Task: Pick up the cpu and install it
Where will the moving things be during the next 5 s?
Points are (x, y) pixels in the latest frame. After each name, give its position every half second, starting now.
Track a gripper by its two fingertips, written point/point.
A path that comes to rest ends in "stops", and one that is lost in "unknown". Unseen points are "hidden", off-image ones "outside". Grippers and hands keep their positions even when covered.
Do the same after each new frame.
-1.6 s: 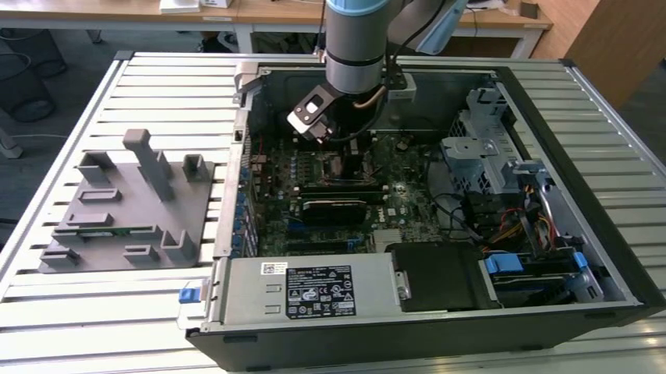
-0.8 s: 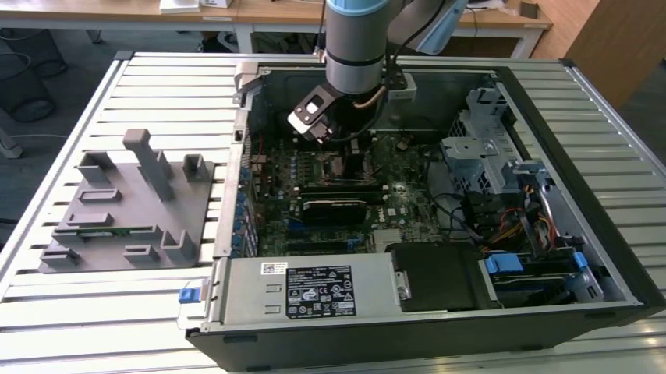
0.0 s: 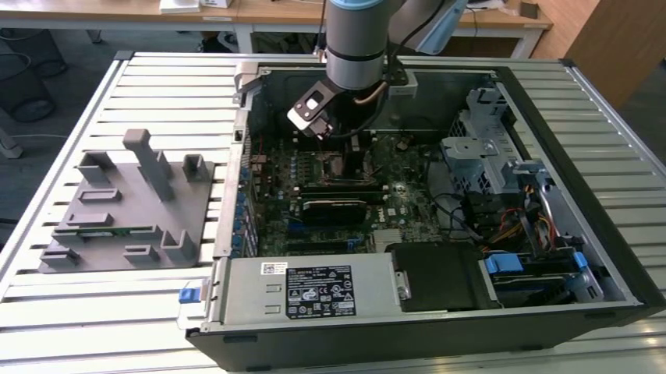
gripper: (347, 179)/(344, 158) (347, 175)/(345, 161) (346, 169)/(346, 165) (346, 166)/(346, 165) (346, 165)/(346, 164) (346, 164)/(346, 164) (346, 163)/(346, 163) (346, 162)/(346, 162) (346, 161)/(346, 161) stops

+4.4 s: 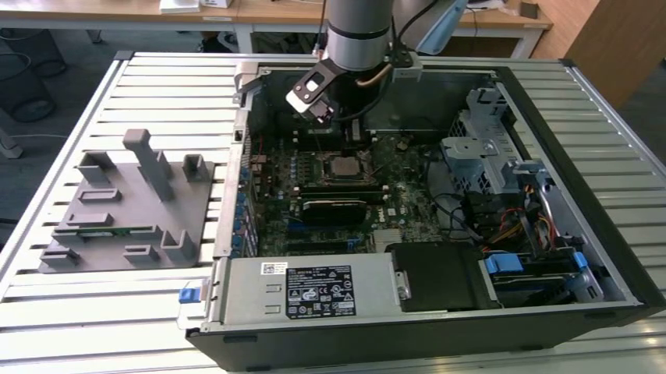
gripper: (346, 159)/(346, 159) (346, 157)/(346, 157) (346, 156)/(346, 156) (346, 154)/(346, 153) (347, 150)/(347, 150) (347, 147)/(347, 147) (347, 148)/(347, 148) (348, 149)/(348, 149) (348, 145)/(348, 144) (351, 144)/(351, 144) (358, 144)/(358, 143)

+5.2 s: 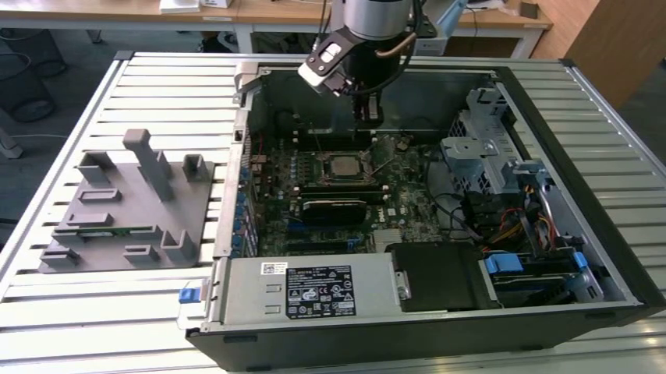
gripper: (359, 144)/(359, 143) (362, 144)/(362, 144) (364, 144)/(364, 144) (367, 144)/(367, 144) (370, 144)/(370, 144) (372, 144)/(372, 144) (376, 144)/(376, 144) (380, 144)/(380, 144) (384, 144)/(384, 144) (388, 144)/(388, 144) (393, 144)/(393, 144)

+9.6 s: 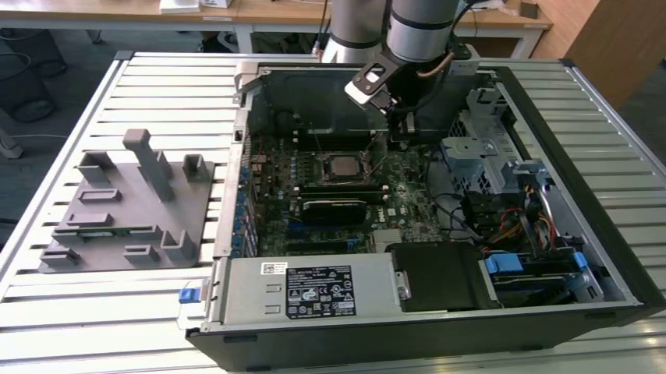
metal CPU socket lever: (378, 165) (377, 164) (375, 164) (374, 163) (373, 162) (372, 162) (370, 161) (368, 161) (366, 161) stops
gripper: (390, 153)/(390, 153) (388, 153)/(388, 153) (387, 153)/(387, 153) (385, 153)/(385, 153) (382, 153)/(382, 153) (380, 153)/(380, 153) (378, 153)/(378, 153) (375, 153)/(375, 153) (371, 154)/(371, 153) (366, 154)/(366, 154) (363, 155)/(363, 155)

